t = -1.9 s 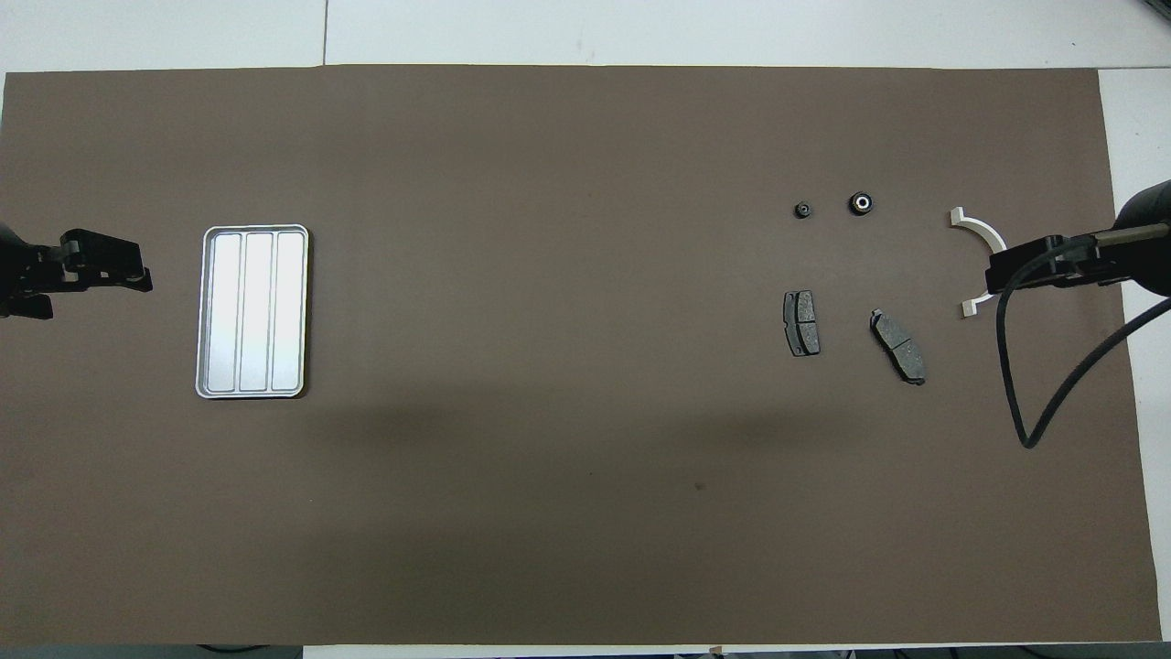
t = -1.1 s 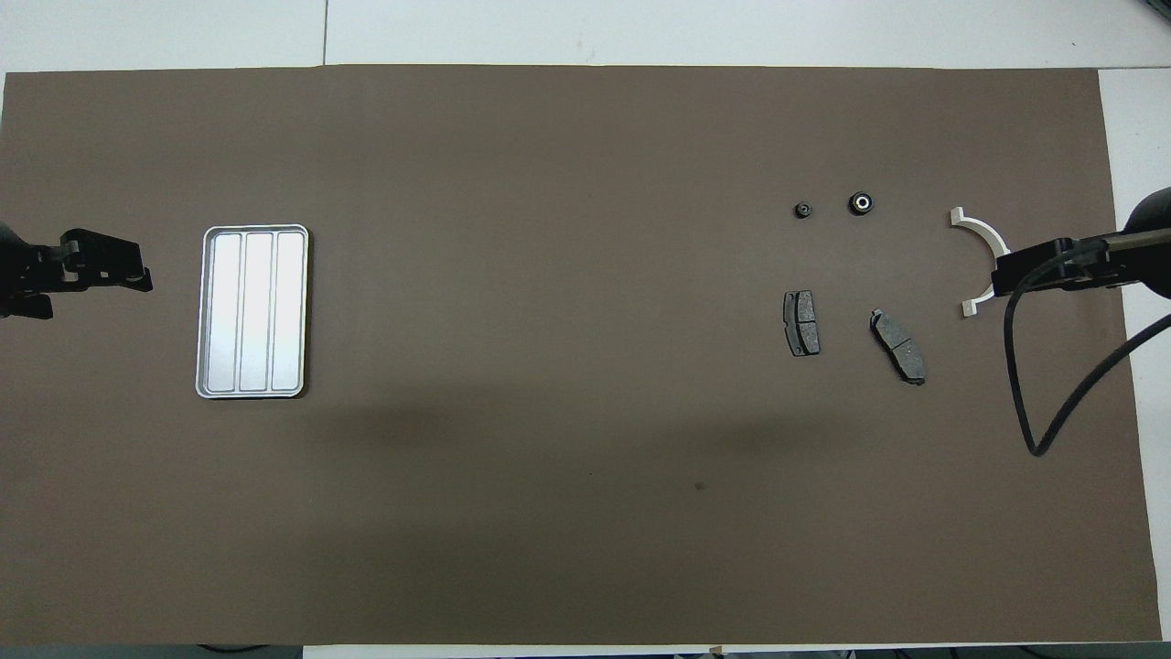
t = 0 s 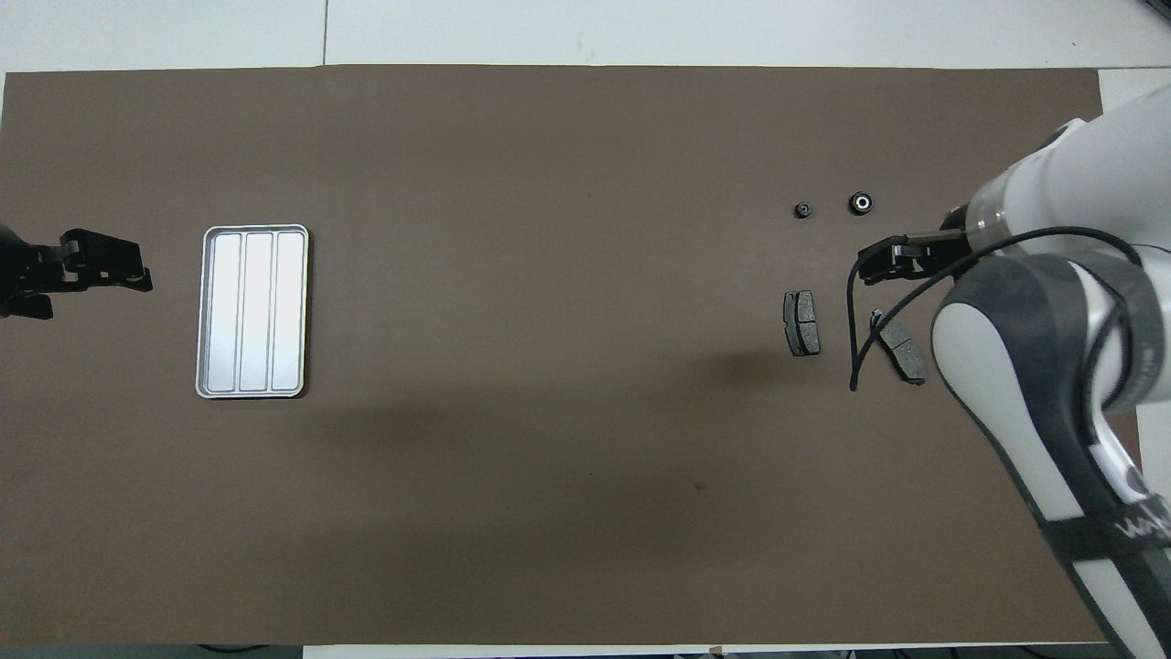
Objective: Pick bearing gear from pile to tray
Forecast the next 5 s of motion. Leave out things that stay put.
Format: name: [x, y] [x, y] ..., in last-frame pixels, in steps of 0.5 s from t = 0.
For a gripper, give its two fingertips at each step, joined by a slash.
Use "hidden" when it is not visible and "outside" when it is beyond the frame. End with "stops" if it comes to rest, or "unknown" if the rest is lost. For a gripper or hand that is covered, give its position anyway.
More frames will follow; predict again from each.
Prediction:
robot's right gripper: [949, 273]/[867, 274] [866, 243]/[798, 240] [848, 217]/[785, 216] [839, 206]/[777, 202] [835, 210]/[774, 202] [826, 215]/[777, 208] [818, 212]/[790, 208] [814, 211]/[798, 208] [821, 218]/[805, 216] [822, 222]/[801, 221] [611, 306]/[590, 297]

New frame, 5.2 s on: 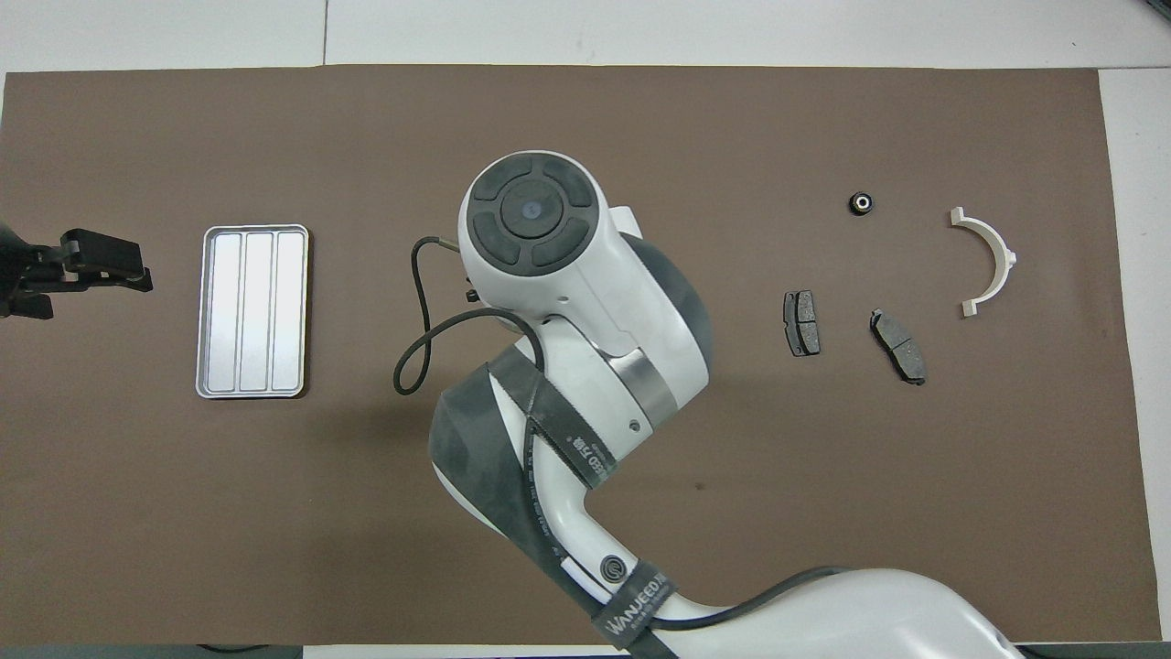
robot's left gripper: [138, 279]/[44, 305] [138, 279]/[44, 305] [138, 279]/[44, 305] [147, 279]/[53, 304] [189, 268]/[98, 289] [379, 257]/[306, 277] [515, 290]/[456, 316] [516, 304]/[464, 328] [514, 313]/[476, 331] [499, 320]/[485, 327] [408, 301]/[392, 306]
robot's right gripper: [549, 318]/[530, 308] [506, 342]/[492, 333] [507, 336]/[493, 327] [507, 333]/[490, 323] [580, 304]/[523, 271] [810, 193]/[733, 189] [923, 187]/[851, 187] [918, 204]/[853, 202] [902, 210]/[839, 209] [897, 211]/[839, 210] [890, 211]/[839, 209]

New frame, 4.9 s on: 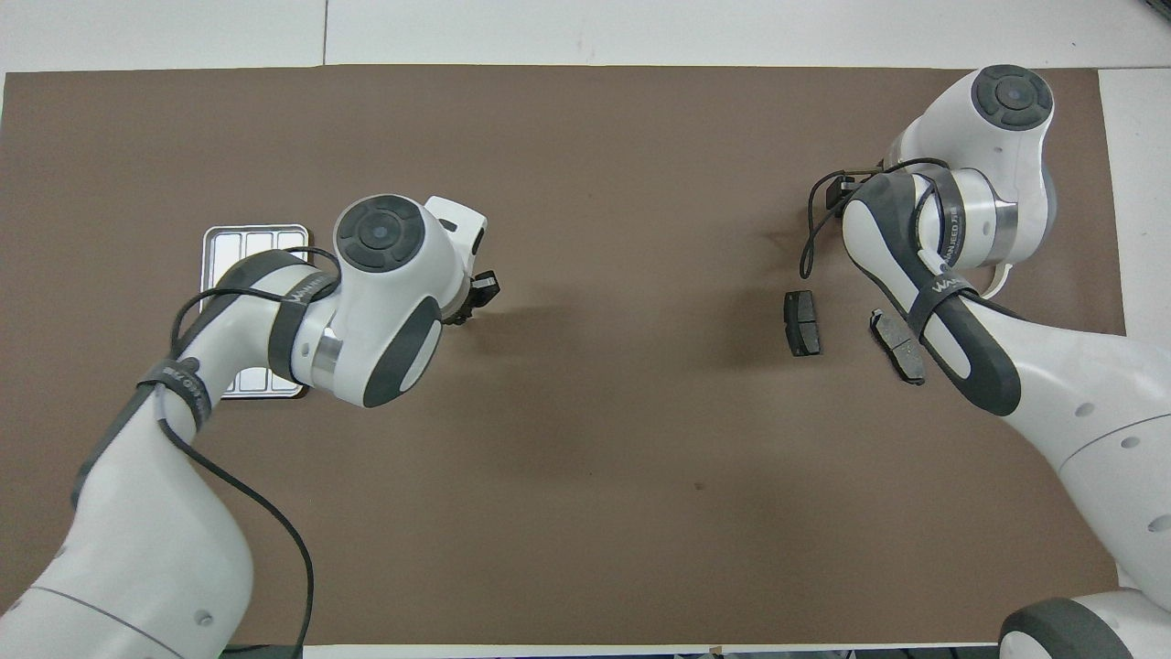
small black gear: hidden [251, 309] [241, 337] [248, 355] [252, 364] stops
robot's left gripper: [460, 306]/[445, 312] [272, 299]/[255, 300] [241, 331]/[224, 331] [250, 349]/[235, 348] [259, 355]/[239, 355] [272, 327]/[214, 332] [279, 312]/[215, 320] [286, 312]/[222, 320] [334, 309]/[271, 321] [507, 321]/[446, 342] [539, 297]/[482, 324]
robot's right gripper: [891, 211]/[839, 209] [876, 209]/[846, 208] [873, 209]/[850, 208] [900, 208]/[874, 208] [762, 254]/[731, 249] [568, 316]/[544, 302] [518, 333]/[499, 319] [524, 328]/[505, 315] [609, 281]/[553, 245] [747, 221]/[678, 202] [868, 187]/[793, 188]

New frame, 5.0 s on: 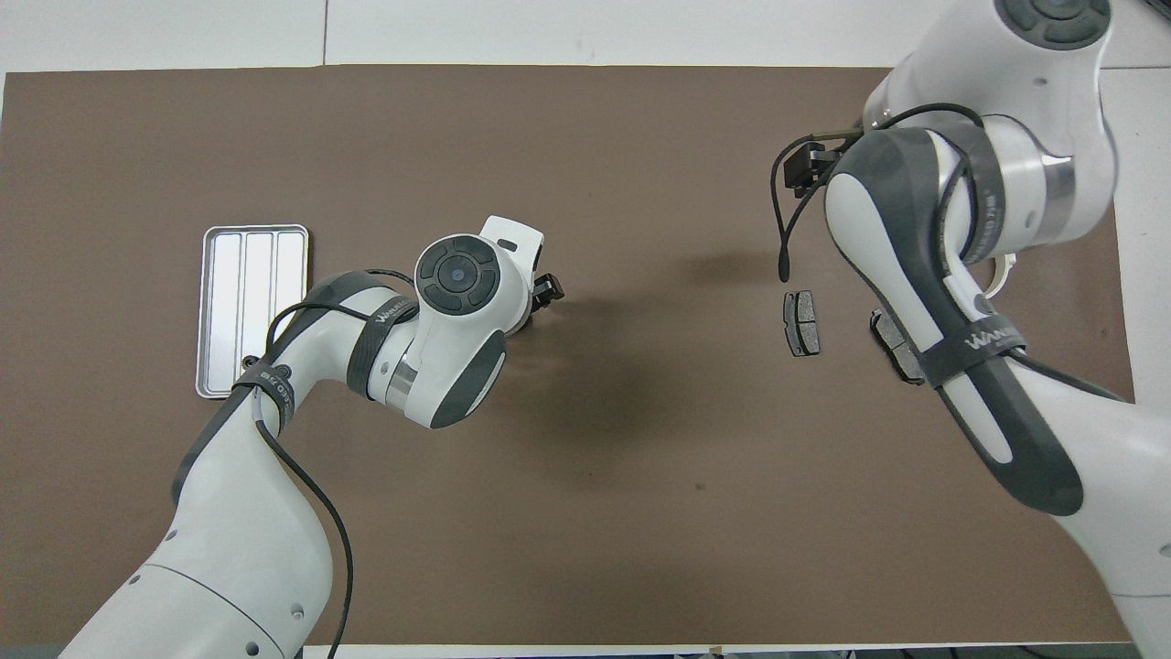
black bearing gear with silver centre: hidden hidden hidden [306, 280] [256, 286] stops
robot's left gripper: [538, 297]/[482, 324] [531, 307]/[492, 325] [506, 311]/[485, 321] [338, 276]/[313, 282] [242, 281]/[217, 285] [260, 279]/[236, 282] [266, 282]/[243, 286] [227, 255]/[155, 268] [164, 284]/[78, 299] [159, 283]/[71, 299] [143, 306]/[50, 322]
robot's right gripper: [872, 187]/[797, 188] [992, 213]/[906, 226] [1089, 271]/[987, 283] [1107, 304]/[1004, 314] [1105, 292]/[1001, 299] [1103, 287]/[999, 295] [1098, 287]/[995, 296] [1095, 287]/[993, 295] [1092, 287]/[989, 296] [1069, 287]/[967, 299] [1072, 287]/[970, 299]

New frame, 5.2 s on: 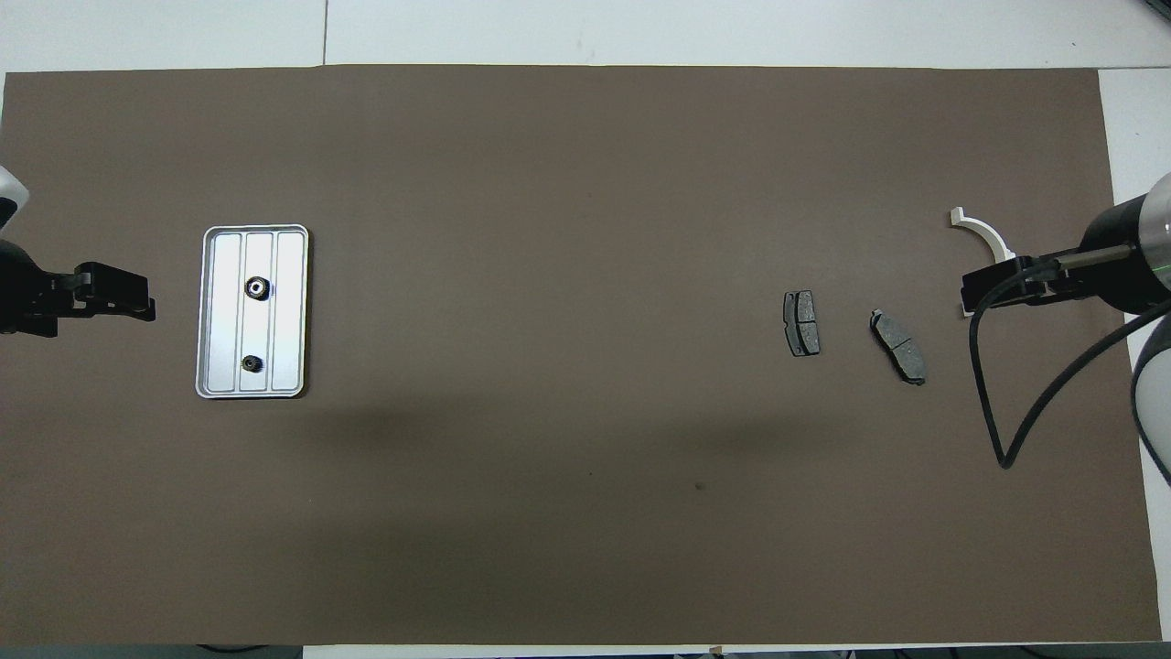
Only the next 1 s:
robot's left gripper: [143, 308]/[50, 324] [137, 314]/[42, 330] [109, 308]/[9, 324]

